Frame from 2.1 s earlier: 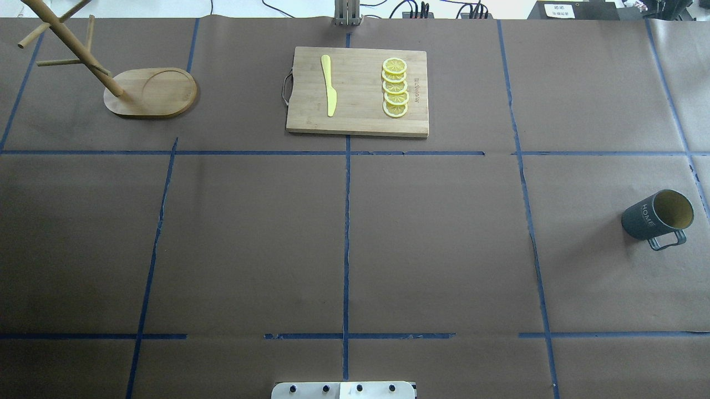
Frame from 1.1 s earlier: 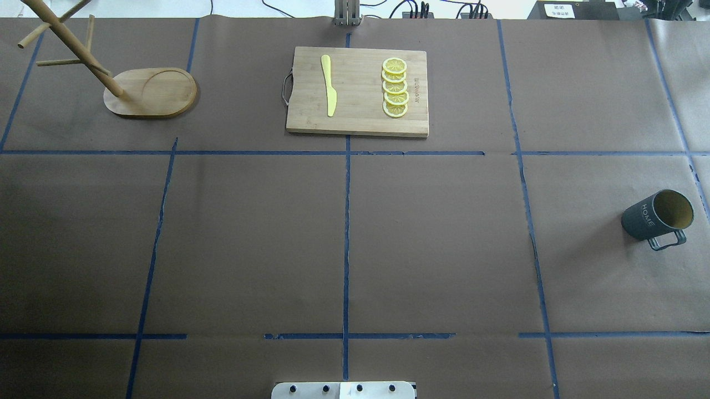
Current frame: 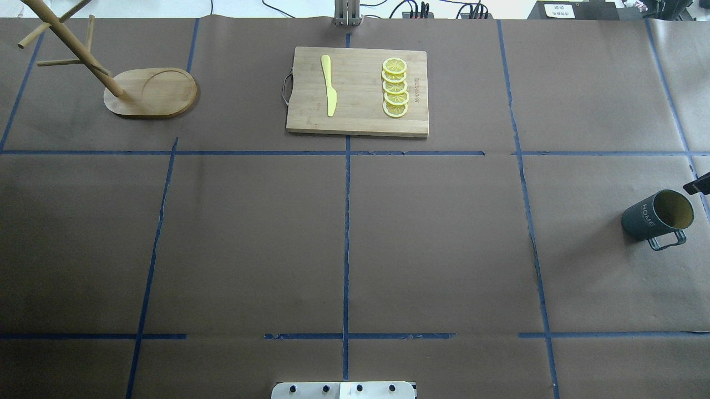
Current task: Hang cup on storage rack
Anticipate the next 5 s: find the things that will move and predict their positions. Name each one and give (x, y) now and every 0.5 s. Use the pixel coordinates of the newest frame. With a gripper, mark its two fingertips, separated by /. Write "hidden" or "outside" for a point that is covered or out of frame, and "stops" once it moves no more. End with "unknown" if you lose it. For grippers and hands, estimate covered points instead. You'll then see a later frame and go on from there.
dark teal mug: (658, 217) (658, 217) (658, 217) (654, 212) (633, 193) (569, 175) (469, 171) (401, 190) (351, 208) (341, 217) (342, 218)
robot's right gripper: (673, 190)/(700, 169) (659, 202)/(687, 183) (654, 210)/(678, 193) (660, 202)/(664, 199) (641, 187)/(643, 186) (564, 170)/(566, 170) (468, 181)/(470, 182) (395, 205)/(397, 206) (357, 222)/(359, 223) (358, 227)/(360, 228) (347, 217)/(371, 229)

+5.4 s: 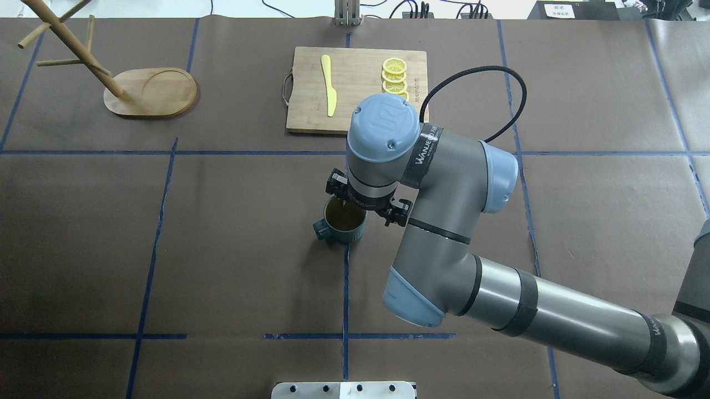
robot's left gripper: outside outside outside outside outside outside (11, 128)/(31, 157) (92, 138)/(108, 170) (174, 167)/(192, 201) (259, 202)/(272, 238) (302, 220)/(316, 258)
robot's right gripper: (352, 195)/(397, 211) (452, 152)/(500, 159) (589, 145)/(635, 137) outside outside stops

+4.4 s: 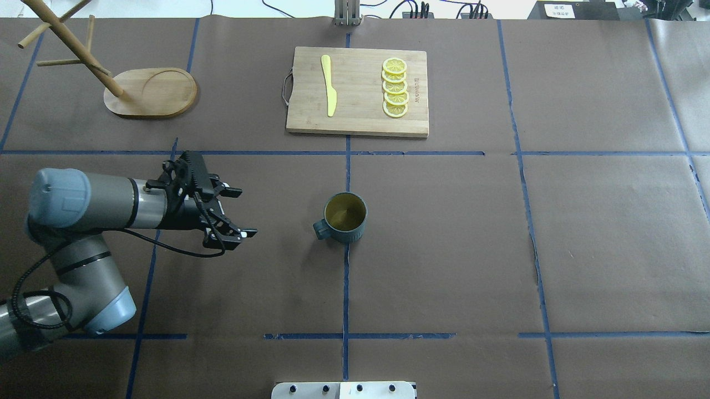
dark teal mug: (343, 218) (343, 218) (343, 218) (343, 218) (346, 218) (350, 211) (344, 186) (319, 140) (278, 82) (232, 26) (201, 5)
robot's left gripper: (248, 199)/(261, 235) (298, 218)/(311, 255) (314, 223)/(330, 260) (321, 224)/(336, 257) (326, 229)/(334, 244) (330, 229)/(335, 237) (334, 213)/(340, 219) (315, 169)/(322, 170) (284, 110)/(289, 104) (241, 41)/(241, 29) outside

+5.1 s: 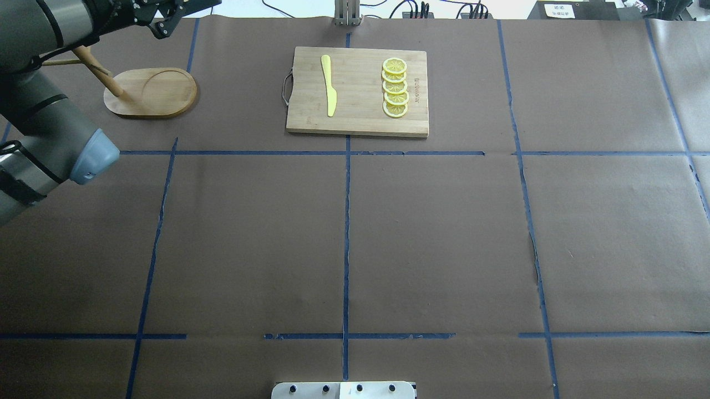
dark teal mug: (195, 1) (123, 0) (101, 1) (99, 5) (96, 13) (93, 19) stops
robot's left gripper: outside outside outside outside outside (88, 4)/outside (87, 11)/outside (99, 29)/outside (111, 22)/outside (138, 42)/outside (109, 72)/(126, 41)

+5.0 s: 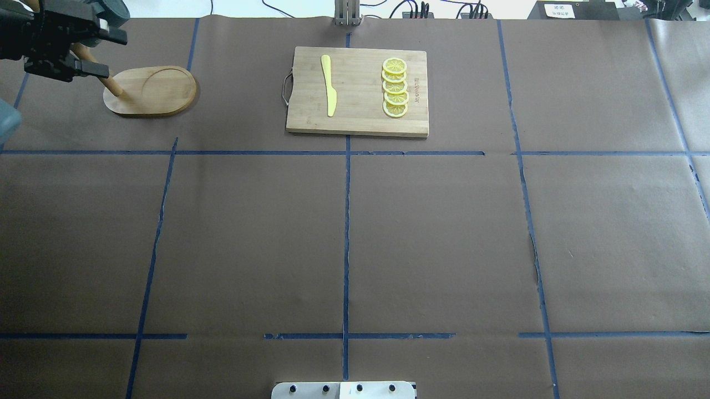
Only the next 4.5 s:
robot's left gripper: (112, 70)/(128, 37) (77, 93)/(96, 84) (38, 65)/(61, 71) outside/(20, 92) outside outside outside outside outside outside

